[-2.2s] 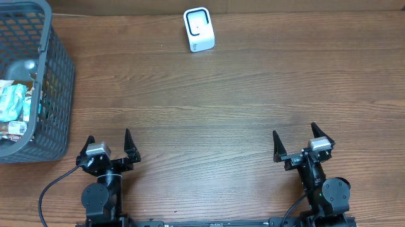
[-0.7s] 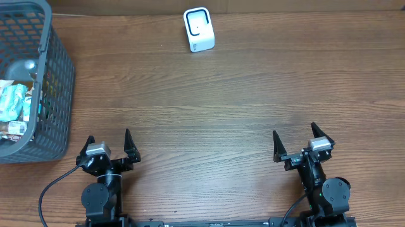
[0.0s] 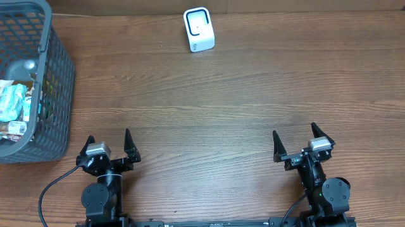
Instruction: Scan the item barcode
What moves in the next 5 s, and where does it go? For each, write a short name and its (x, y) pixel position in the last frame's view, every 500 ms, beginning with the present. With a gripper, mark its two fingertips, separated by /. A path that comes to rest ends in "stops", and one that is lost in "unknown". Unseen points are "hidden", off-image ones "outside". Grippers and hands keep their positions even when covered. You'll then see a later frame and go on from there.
robot's left gripper: (94, 137)/(126, 131) (94, 137)/(126, 131) (94, 137)/(126, 131) (94, 137)/(126, 131) (94, 137)/(126, 131) (94, 137)/(126, 131) (93, 137)/(126, 130) (74, 125)/(121, 131) (56, 148)/(117, 164) (48, 54)/(109, 72) (76, 22)/(121, 27)

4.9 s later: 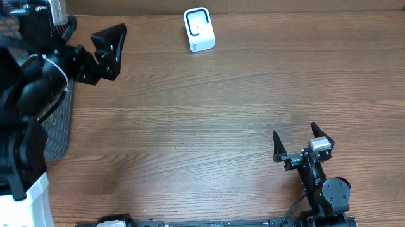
robot's left gripper: (76, 21)/(121, 27) (86, 42)/(127, 44) (96, 52)/(133, 49) (101, 50)/(136, 46) (109, 55)/(137, 49) outside outside outside/(15, 91) (21, 112)/(47, 96) (28, 113)/(56, 99) (38, 118)/(60, 107)

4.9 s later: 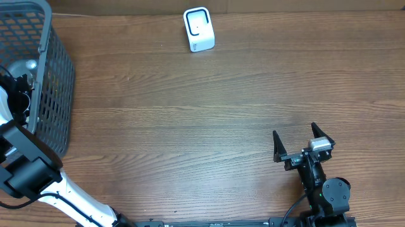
small teal packet: hidden hidden hidden (121, 53) (212, 83) (250, 107) (263, 113) (262, 113) (259, 115) (257, 113) (256, 111)
jar with green lid: hidden hidden hidden hidden (212, 87) (248, 110) (261, 113) (259, 113) (256, 115) stops
robot's left gripper: (36, 120)/(62, 106) (30, 108)/(46, 100) outside (143, 38)/(165, 39) (209, 88)/(228, 89) (242, 108)/(259, 107) (251, 109)/(269, 109) (250, 113)/(267, 113) (247, 115)/(263, 115) (240, 115)/(269, 114) (238, 101)/(268, 103)

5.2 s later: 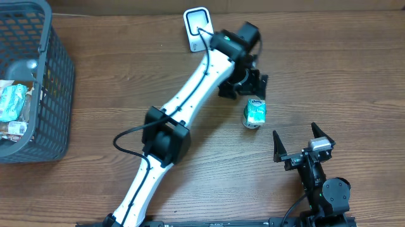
small teal packet: (256, 111) (256, 111) (256, 111) (256, 111) (256, 111) (256, 111) (251, 110) (227, 107) (218, 115) (217, 110) (215, 110)
robot's left gripper: (237, 98)/(265, 97) (242, 92)/(261, 93) (241, 105)/(253, 105) (242, 111)/(254, 111) (243, 114)/(256, 113) (247, 114)/(255, 114) (250, 112)/(250, 112) (218, 104)/(219, 104) (213, 117)/(213, 117) (214, 109)/(214, 109) (207, 109)/(209, 108)

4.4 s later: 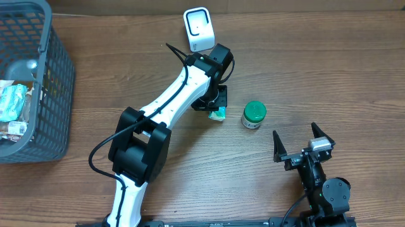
small teal packet: (218, 110) (215, 110) (213, 110) (209, 110) (203, 109) hidden (219, 117) (220, 119) (218, 120) (220, 120) hidden
robot's left gripper: (213, 109)/(214, 109) (208, 109)/(209, 109) (199, 107)/(211, 106) (203, 111)/(213, 110) (203, 112)/(204, 112) (209, 109)/(209, 109) (217, 113)/(218, 113) (220, 120)/(221, 120) (218, 120)/(221, 122) (219, 119)/(225, 122) (216, 108)/(236, 115)

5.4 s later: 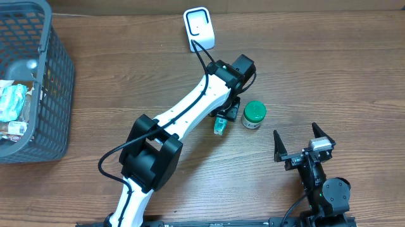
robot's left gripper: (208, 111)/(227, 116) (213, 119)/(230, 124) (216, 123)/(228, 127) (221, 111)/(236, 114) (204, 67)/(221, 67) (172, 35)/(195, 35) outside outside/(35, 3) outside/(7, 27) (11, 75)/(42, 61) (34, 81)/(53, 73)

